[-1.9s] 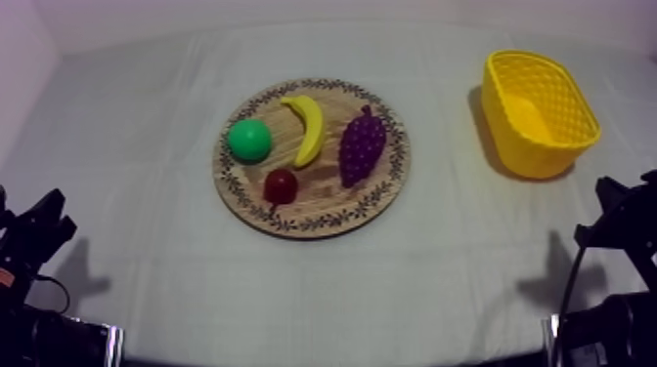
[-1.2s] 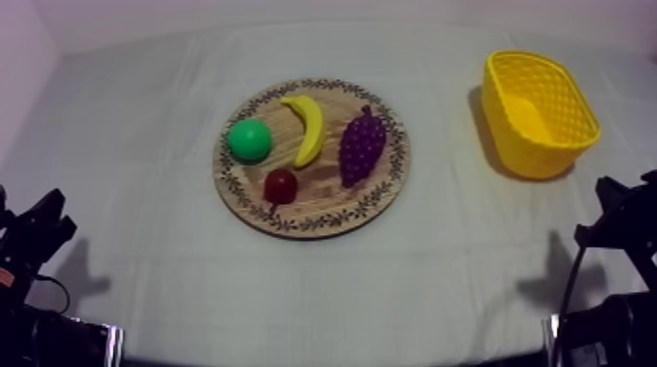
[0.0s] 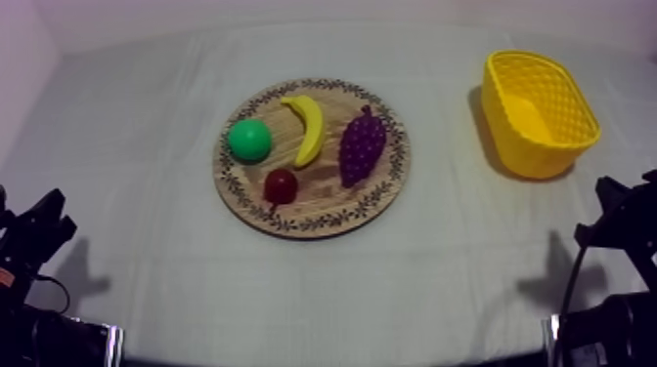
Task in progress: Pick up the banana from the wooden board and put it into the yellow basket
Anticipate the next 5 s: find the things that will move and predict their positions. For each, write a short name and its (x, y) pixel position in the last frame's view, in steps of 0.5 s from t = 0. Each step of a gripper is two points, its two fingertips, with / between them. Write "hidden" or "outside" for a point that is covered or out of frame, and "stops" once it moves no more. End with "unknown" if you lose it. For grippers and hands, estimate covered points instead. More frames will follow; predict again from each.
robot's right gripper: (601, 183)/(602, 182) (605, 164)/(605, 164) (612, 89)/(613, 89) outside outside outside outside outside outside (312, 19)/(313, 19) (289, 25)/(336, 11)

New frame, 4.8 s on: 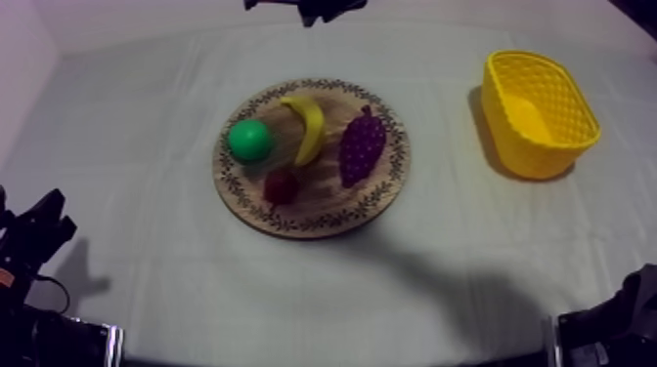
yellow banana: (311, 129) (311, 129) (311, 129) (310, 129) (309, 129) (346, 92) (391, 45) (494, 14) (569, 41) (568, 75) (557, 90)
robot's right gripper: (303, 21)/(323, 15) (282, 31)/(341, 14) (289, 80)/(339, 64) (288, 117)/(329, 100) (294, 122)/(321, 111) (303, 101)/(323, 94) (349, 30)/(374, 22) outside (573, 19)/(594, 19) (559, 62)/(578, 64) (533, 89)/(570, 90)

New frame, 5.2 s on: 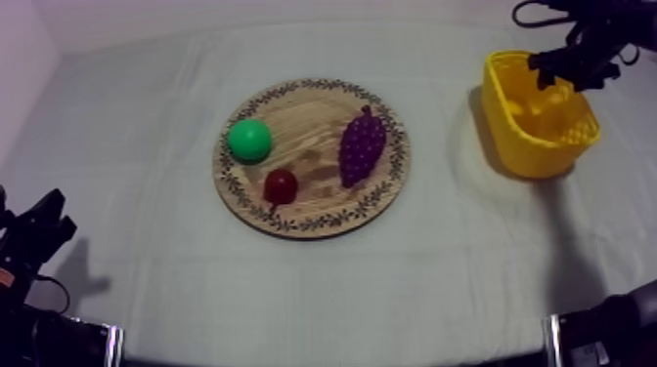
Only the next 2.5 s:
yellow banana: (554, 94) (548, 105) (541, 117) stops
robot's right gripper: (535, 86)/(573, 86) (585, 82)/(588, 82) (618, 128)/(619, 128) (600, 177)/(601, 177) (598, 184)/(599, 184) (598, 184)/(599, 184)

